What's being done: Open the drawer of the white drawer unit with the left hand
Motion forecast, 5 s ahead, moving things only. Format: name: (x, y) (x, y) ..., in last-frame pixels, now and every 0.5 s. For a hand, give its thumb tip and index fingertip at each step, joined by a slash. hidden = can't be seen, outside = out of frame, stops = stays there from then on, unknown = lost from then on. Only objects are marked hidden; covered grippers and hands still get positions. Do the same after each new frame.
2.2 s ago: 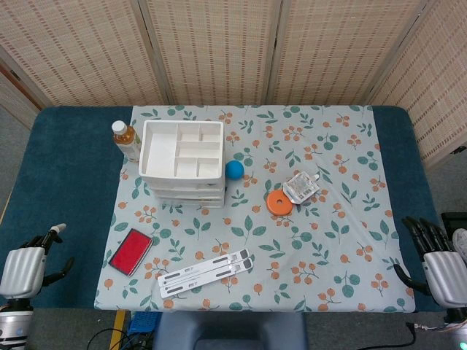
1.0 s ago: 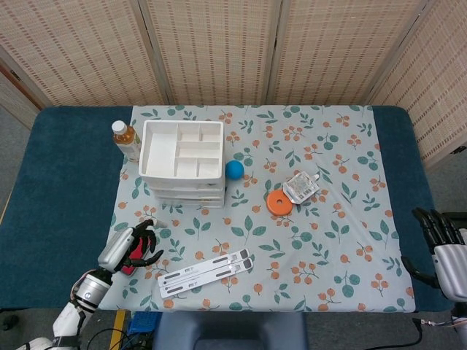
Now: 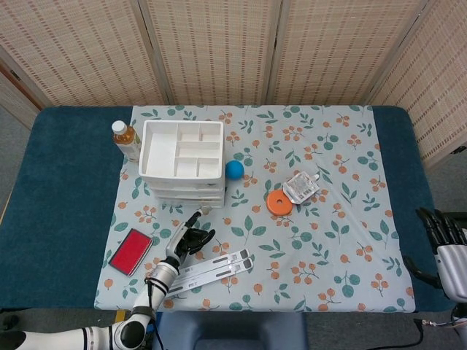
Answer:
left robot hand: (214, 231)/(209, 209) (204, 217)/(193, 202) (199, 209)/(194, 196) (199, 205)/(191, 195) (199, 201)/(192, 194) (199, 198)/(193, 192) (198, 198)/(192, 193) (198, 202)/(192, 197) (198, 208)/(192, 202) (200, 224)/(191, 212) (190, 226)/(182, 203)

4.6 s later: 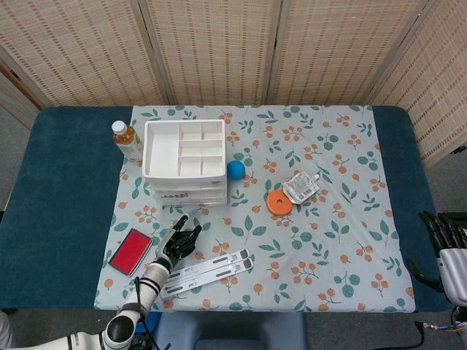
clear plastic drawer: (190, 184) (190, 184) (190, 184) (190, 184) (190, 188) (191, 195) (192, 204) (194, 210) stops
small green circuit board: hidden hidden hidden hidden hidden (187, 192) (188, 198) (189, 203) stops
left robot hand: (200, 227)/(191, 213) (189, 226)/(180, 202) (181, 225)/(172, 194) (180, 224)/(172, 194) (180, 227)/(175, 199) (180, 230)/(176, 206) (181, 239)/(178, 215) (181, 247)/(179, 222) (180, 249)/(179, 222) (174, 243)/(175, 214) (173, 227)/(181, 201)
right robot hand: (408, 260)/(420, 213) (407, 259)/(420, 212) (407, 259)/(420, 212) (409, 260)/(422, 213) (410, 260)/(423, 214) (408, 259)/(422, 213) (409, 260)/(423, 214) (411, 260)/(424, 214) (412, 260)/(426, 214) (416, 257)/(430, 210) (420, 254)/(434, 206)

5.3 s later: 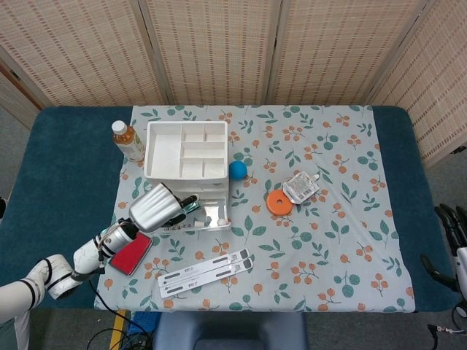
small green circuit board: (190, 205) (190, 205) (192, 205) (192, 205) (192, 205) (192, 205) (193, 205) (194, 205) hidden hidden (175, 204)
left robot hand: (185, 216)/(198, 197) (195, 214)/(207, 205) (196, 212)/(209, 203) (193, 211)/(206, 203) (193, 211)/(207, 202) (193, 211)/(207, 203) (194, 211)/(207, 203) (195, 210)/(208, 203) (196, 210)/(208, 203) (191, 210)/(203, 203) (180, 209)/(190, 202)

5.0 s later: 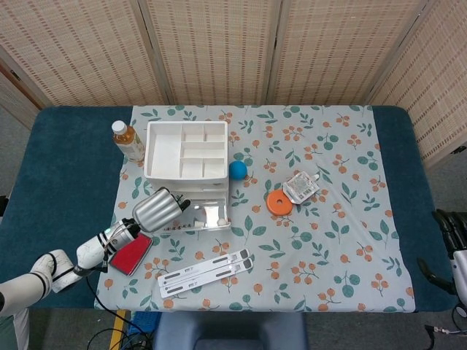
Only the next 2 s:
small green circuit board: (175, 204) (142, 211) (120, 216) (122, 215) (131, 213)
left robot hand: (180, 209)/(190, 202) (152, 211)/(153, 205) (129, 210)/(127, 202) (126, 214)/(126, 198) (127, 221)/(132, 194)

